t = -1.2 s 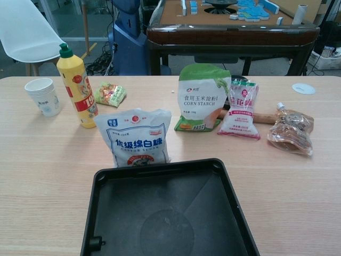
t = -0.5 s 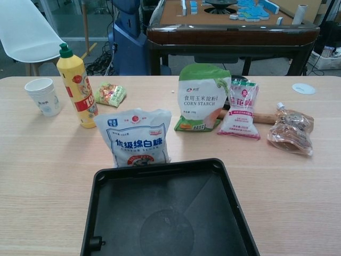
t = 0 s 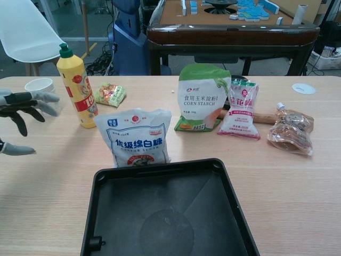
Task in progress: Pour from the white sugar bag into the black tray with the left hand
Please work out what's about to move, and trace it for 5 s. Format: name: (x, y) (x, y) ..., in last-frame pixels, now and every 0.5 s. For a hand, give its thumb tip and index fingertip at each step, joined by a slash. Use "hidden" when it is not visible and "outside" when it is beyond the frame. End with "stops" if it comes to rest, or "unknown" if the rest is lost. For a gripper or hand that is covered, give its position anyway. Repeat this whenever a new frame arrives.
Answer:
white sugar bag: (136, 139) (136, 139) (136, 139) (136, 136) (137, 132) (137, 120) (132, 114) (127, 127) (124, 141) (118, 152) (111, 157)
left robot hand: (35, 151)/(59, 99) (92, 161)/(111, 113) (120, 164)/(133, 121) (130, 162)/(136, 125) (135, 157)/(137, 124) (134, 145)/(137, 113) (124, 135)/(133, 105) (109, 139)/(128, 111) (104, 148)/(127, 121) (99, 152)/(124, 128) (94, 155)/(118, 134)

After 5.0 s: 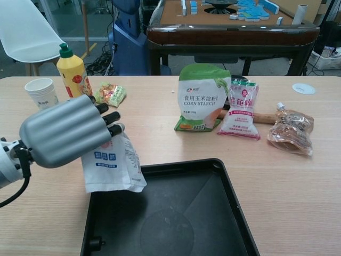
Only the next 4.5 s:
white sugar bag: (111, 157) (106, 158) (109, 151) (117, 135) (125, 121) (133, 122) (134, 136) (133, 139) stops
left robot hand: (94, 155)/(118, 134) (90, 156)/(113, 135) (91, 155)/(112, 131) (102, 151)/(116, 122) (117, 146)/(124, 114) (127, 147)/(133, 114) (129, 149)/(139, 110) (119, 142)/(135, 101) (83, 125)/(102, 75) outside

